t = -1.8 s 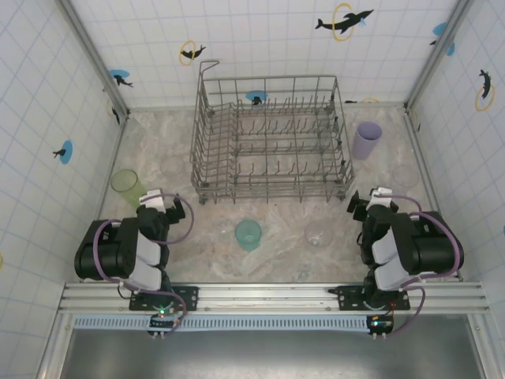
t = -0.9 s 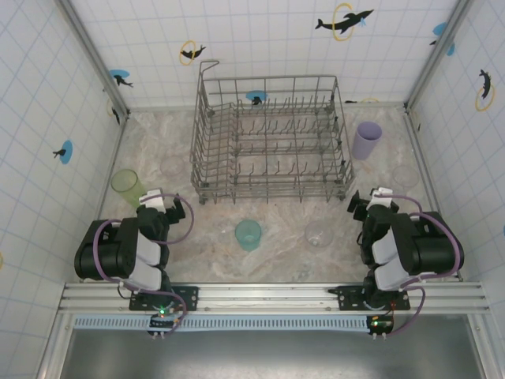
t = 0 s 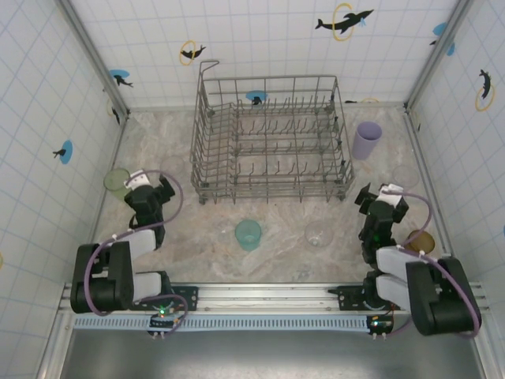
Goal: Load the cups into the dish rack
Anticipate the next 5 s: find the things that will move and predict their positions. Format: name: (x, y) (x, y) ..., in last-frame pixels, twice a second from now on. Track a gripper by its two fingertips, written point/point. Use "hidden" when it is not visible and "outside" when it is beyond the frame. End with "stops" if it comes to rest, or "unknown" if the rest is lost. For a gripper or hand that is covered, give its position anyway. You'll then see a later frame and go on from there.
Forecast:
teal cup: (248, 235) (248, 235) (248, 235) (248, 235) (248, 235) (248, 234) (249, 234) (250, 233) (272, 207) (294, 179) (293, 152)
robot's left gripper: (136, 188)/(161, 176) (143, 171)/(166, 157) (159, 152)/(183, 142) (187, 178)/(211, 171) (214, 205)/(241, 206) (221, 222)/(245, 226) (227, 231)/(241, 233) (239, 231)/(240, 231) (253, 213)/(254, 213) (280, 178)/(281, 179) (275, 137)/(276, 137)
robot's right gripper: (370, 184)/(399, 195) (379, 177)/(406, 192) (366, 173)/(395, 186) (365, 169)/(394, 182) (365, 176)/(395, 187) (361, 179)/(391, 189) (359, 180)/(388, 189) (358, 180)/(388, 189) (356, 181)/(385, 190) (353, 167)/(381, 177) (340, 143)/(359, 153)

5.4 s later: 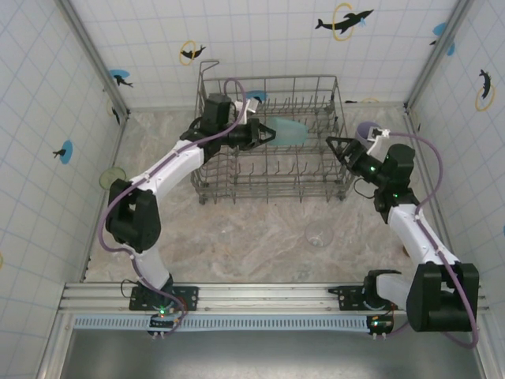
teal cup: (288, 132) (289, 131) (291, 129) (292, 128) (292, 127) (289, 123) (278, 118) (269, 118) (268, 119) (267, 120) (263, 125)
robot's left gripper: (277, 136)/(277, 136) (284, 128)/(284, 128) (285, 130)/(285, 130) (285, 132)/(285, 132) (285, 132)/(286, 130) (256, 120)/(263, 112) (212, 108)/(229, 101) (173, 121)/(197, 113) (165, 139)/(191, 131) (165, 144)/(191, 137) (167, 146)/(193, 140)
robot's right gripper: (328, 139)/(337, 149) (312, 136)/(317, 147) (303, 124)/(305, 136) (296, 119)/(296, 130) (297, 118)/(296, 127) (297, 116)/(300, 125) (273, 109)/(286, 114) (260, 110)/(278, 110) (258, 107)/(276, 105) (256, 111)/(274, 109) (255, 119)/(272, 117)

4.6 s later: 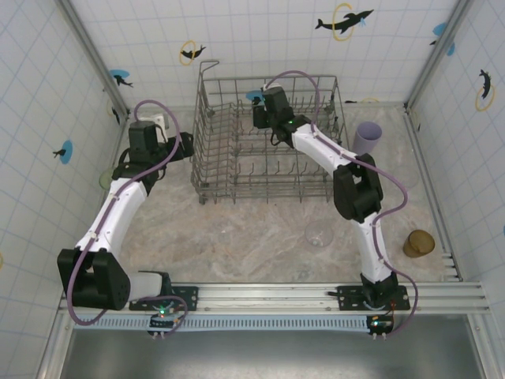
teal cup: (266, 121) (263, 126) (260, 127) (260, 127) (260, 127) (255, 129) (252, 130) (255, 129) (261, 127) stops
grey wire dish rack: (271, 141) (271, 141) (271, 141) (271, 141) (271, 141) (264, 143) (260, 144) (264, 143) (272, 141) stops
robot's left gripper: (165, 144)/(191, 137) (167, 146)/(193, 140) (167, 146)/(193, 140) (168, 146)/(193, 140) (168, 147)/(193, 139) (154, 148)/(182, 139) (169, 148)/(193, 136) (190, 144)/(210, 130) (190, 142)/(212, 128) (150, 147)/(177, 133) (121, 159)/(147, 142)
robot's right gripper: (256, 111)/(273, 109) (254, 121)/(271, 119) (250, 116)/(271, 114) (248, 117)/(273, 115) (259, 118)/(287, 116) (278, 150)/(306, 147) (290, 163)/(318, 160) (294, 164)/(322, 162) (297, 163)/(324, 162) (300, 164)/(327, 163) (301, 166)/(328, 165)

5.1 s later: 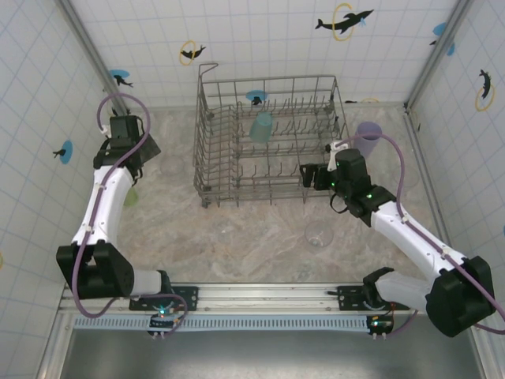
tall green cup: (118, 186) (118, 186) (118, 186) (119, 181) (119, 177) (122, 170) (131, 157) (138, 145) (141, 128) (172, 123) (203, 119)
robot's left gripper: (121, 161)/(147, 145) (115, 173)/(139, 157) (117, 181)/(138, 168) (127, 177)/(130, 176) (130, 175)/(131, 175) (135, 170)/(136, 169) (139, 158)/(140, 157) (144, 143)/(144, 143) (144, 128)/(145, 128) (152, 115)/(152, 115) (195, 113)/(196, 113)
robot's right gripper: (302, 167)/(329, 166) (303, 167)/(330, 166) (302, 170)/(329, 169) (299, 166)/(326, 166) (298, 167)/(325, 166) (293, 169)/(320, 168) (285, 169)/(312, 167) (284, 169)/(311, 167) (296, 162)/(322, 162) (302, 148)/(324, 153) (295, 136)/(312, 144)

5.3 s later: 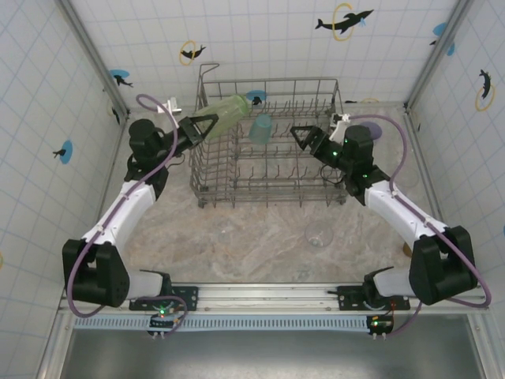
tall green cup: (222, 116) (243, 123) (264, 130) (273, 130) (282, 129) (291, 129) (297, 133) (302, 132) (299, 118) (296, 113) (293, 115)
robot's left gripper: (217, 117)/(217, 117) (241, 125)/(241, 125) (260, 133)/(260, 133) (268, 137)/(268, 137) (264, 132)/(270, 132) (244, 124)/(262, 126) (195, 120)/(220, 115) (165, 132)/(191, 124) (154, 146)/(179, 137) (154, 166)/(179, 157) (150, 166)/(176, 156)
robot's right gripper: (292, 129)/(307, 139) (284, 123)/(293, 137) (282, 116)/(287, 134) (285, 116)/(286, 131) (289, 114)/(290, 129) (303, 111)/(305, 125) (307, 115)/(313, 128) (312, 112)/(323, 123) (300, 101)/(318, 107) (293, 97)/(313, 98) (288, 98)/(307, 98)

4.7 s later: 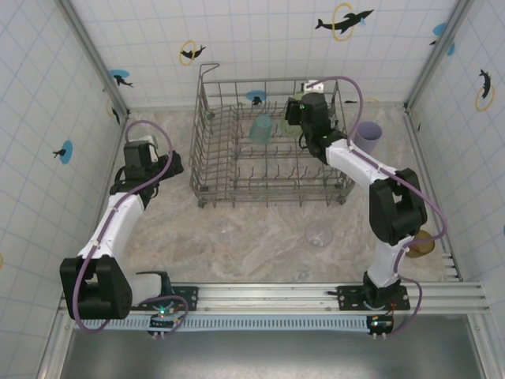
tall green cup: (294, 114) (292, 116) (292, 111) (300, 108) (291, 107) (288, 109) (291, 113) (294, 117) (292, 123) stops
robot's right gripper: (291, 99)/(310, 100) (286, 99)/(306, 99) (287, 94)/(306, 94) (297, 87)/(316, 88) (289, 92)/(308, 91) (280, 92)/(299, 90) (285, 91)/(304, 90) (288, 102)/(307, 102) (284, 108)/(304, 108) (279, 111)/(305, 110) (284, 96)/(313, 98)

